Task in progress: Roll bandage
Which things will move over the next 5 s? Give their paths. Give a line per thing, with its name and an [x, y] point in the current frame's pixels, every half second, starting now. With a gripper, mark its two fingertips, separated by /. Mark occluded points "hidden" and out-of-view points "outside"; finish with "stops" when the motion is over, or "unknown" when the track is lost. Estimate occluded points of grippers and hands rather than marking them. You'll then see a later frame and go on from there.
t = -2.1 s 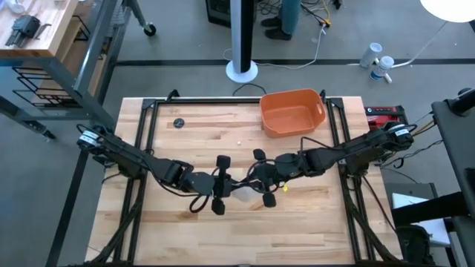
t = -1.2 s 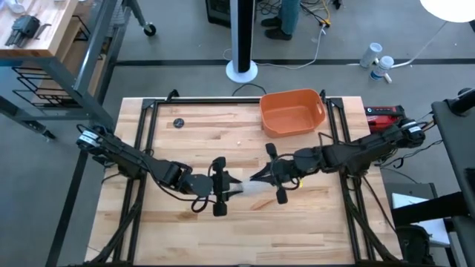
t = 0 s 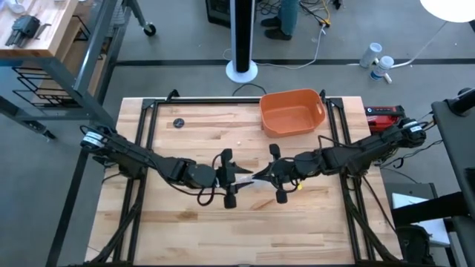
white bandage: [253, 182] [254, 182] [254, 184] [253, 187] [251, 189] [249, 190] [250, 189] [251, 192] [251, 196] stops
robot's left gripper: [253, 173]/[254, 182] [253, 177]/[253, 177] [252, 180]/[252, 180] [251, 182]/[251, 182] [251, 183]/[251, 183] [251, 183]/[251, 183] [251, 183]/[251, 185] [253, 188]/[253, 188] [249, 195]/[249, 195] stops
robot's right gripper: [253, 178]/[253, 178] [253, 182]/[253, 182] [255, 187]/[254, 179] [254, 188]/[253, 180] [254, 184]/[253, 179] [253, 182]/[253, 182] [252, 182]/[252, 182] [255, 186]/[255, 184] [263, 196]/[260, 188] [257, 195]/[254, 187] [255, 192]/[255, 191]

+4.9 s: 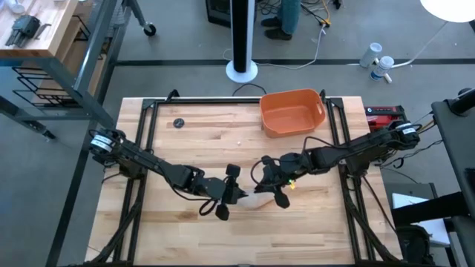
robot's left gripper: [248, 194]/[248, 194] [248, 194]/[248, 194] [249, 194]/[249, 194] [248, 194]/[248, 194] [249, 191]/[249, 194] [249, 188]/[249, 199] [253, 184]/[253, 193] [251, 190]/[251, 190] stops

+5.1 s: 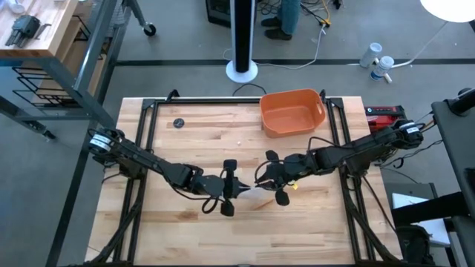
robot's right gripper: [256, 186]/[255, 183] [255, 191]/[254, 183] [255, 189]/[254, 185] [254, 187]/[254, 187] [257, 189]/[257, 188] [258, 192]/[257, 188] [260, 191]/[259, 189] [262, 191]/[262, 190] stops

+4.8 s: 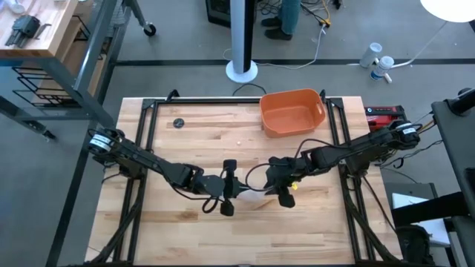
white bandage: [250, 193] [250, 193] [250, 193] [250, 192] [249, 192] [250, 192] [254, 191] [258, 183] [260, 175] [261, 176] [261, 179]
robot's left gripper: [250, 187]/[250, 187] [249, 187]/[249, 187] [249, 188]/[249, 188] [249, 188]/[249, 188] [249, 187]/[249, 187] [248, 185]/[248, 185] [252, 184]/[252, 184] [253, 178]/[253, 178] [254, 168]/[254, 168] [257, 170]/[257, 170] [257, 172]/[257, 172]
robot's right gripper: [266, 194]/[264, 189] [266, 194]/[265, 190] [267, 195]/[265, 188] [269, 191]/[268, 184] [270, 190]/[270, 187] [270, 189]/[270, 187] [284, 169]/[284, 166] [290, 174]/[290, 173] [288, 175]/[287, 173] [281, 180]/[279, 169] [278, 181]/[275, 173]

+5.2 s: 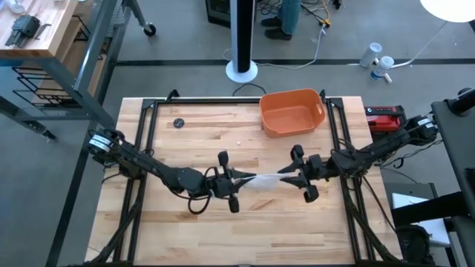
robot's left gripper: [256, 175]/[256, 175] [248, 170]/[248, 171] [242, 176]/[243, 180] [255, 180]/[255, 183] [254, 179]/[255, 188] [254, 181]/[254, 186] [254, 183]/[254, 183] stops
robot's right gripper: [280, 179]/[278, 173] [276, 175]/[276, 175] [274, 176]/[274, 176] [265, 181]/[265, 181] [258, 182]/[258, 182] stops

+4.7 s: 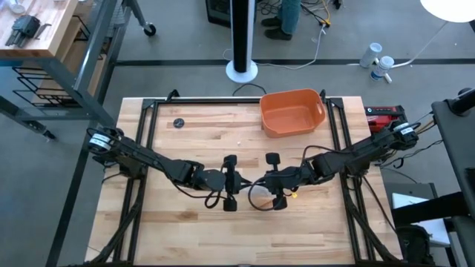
robot's left gripper: [252, 183]/[252, 184] [250, 183]/[250, 184] [249, 184]/[249, 184] [249, 185]/[249, 185] [248, 185]/[248, 186] [245, 183]/[245, 185] [244, 184]/[244, 184] [244, 186]/[244, 187] [242, 183]/[243, 184] [237, 184]/[237, 184] [233, 188]/[233, 188]

